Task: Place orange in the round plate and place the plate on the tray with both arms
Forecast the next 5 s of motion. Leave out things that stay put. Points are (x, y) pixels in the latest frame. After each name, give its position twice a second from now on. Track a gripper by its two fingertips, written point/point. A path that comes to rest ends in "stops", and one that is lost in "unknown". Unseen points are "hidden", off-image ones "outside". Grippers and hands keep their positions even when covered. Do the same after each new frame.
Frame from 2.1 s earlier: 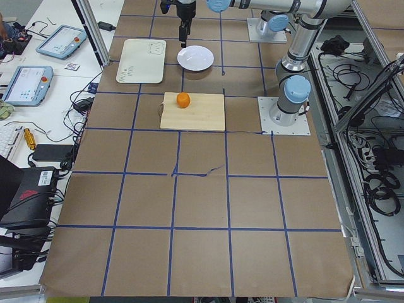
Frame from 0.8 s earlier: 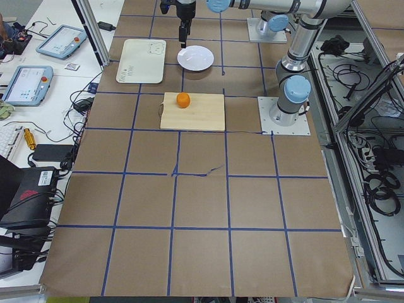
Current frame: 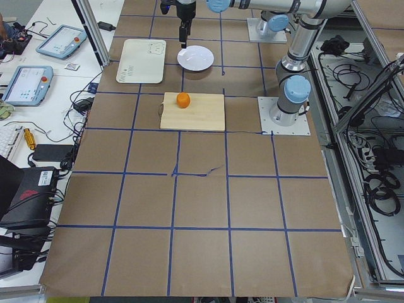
orange: (183, 100) (183, 100) (183, 100) (183, 100) (183, 100) (183, 96) (182, 88) (186, 72) (193, 56) (196, 57) (197, 57)
robot's left gripper: (185, 49)/(188, 37) (185, 49)/(188, 37) (184, 50)/(187, 37) (179, 68)/(181, 55) (179, 97)/(179, 85) (184, 107)/(184, 95) (183, 103)/(182, 93) (187, 78)/(184, 69) (198, 59)/(193, 52) (201, 61)/(195, 52) (186, 54)/(178, 44)
robot's right gripper: outside outside outside outside outside outside outside outside outside outside (188, 11)/(189, 5)

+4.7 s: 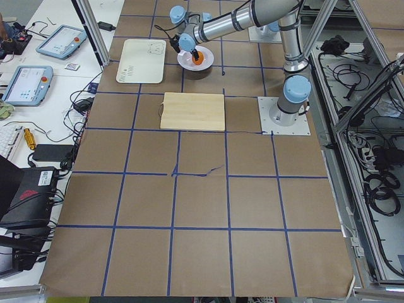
orange: (198, 57) (197, 57) (197, 57) (197, 57) (197, 57) (197, 57) (193, 56) (189, 55) (185, 53) (167, 51) (147, 49)
white round plate: (196, 58) (196, 58) (196, 58) (196, 58) (196, 58) (196, 58) (192, 57) (188, 55) (183, 54) (166, 52) (145, 50)
robot's left gripper: (198, 60)/(191, 50) (183, 49)/(174, 38) (181, 36)/(177, 23) (186, 42)/(184, 29) (184, 46)/(183, 33) (185, 47)/(185, 34) (190, 50)/(190, 37) stops
robot's right gripper: (186, 1)/outside (189, 20)/(190, 15) (195, 42)/(197, 40) (194, 50)/(197, 48) (194, 54)/(198, 52) (198, 57)/(201, 55) (199, 58)/(200, 57) (197, 56)/(198, 56) (190, 52)/(191, 52) (171, 42)/(172, 42) (147, 43)/(147, 43)

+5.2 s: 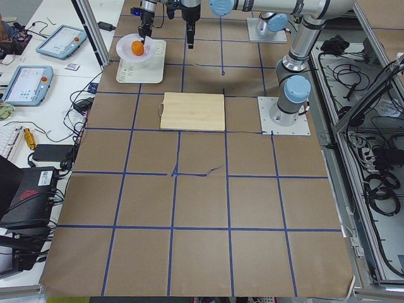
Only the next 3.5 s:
robot's right gripper: (143, 46)/(144, 46) (145, 49)/(146, 49) (147, 46)/(150, 46) (146, 29)/(153, 24) outside outside outside outside

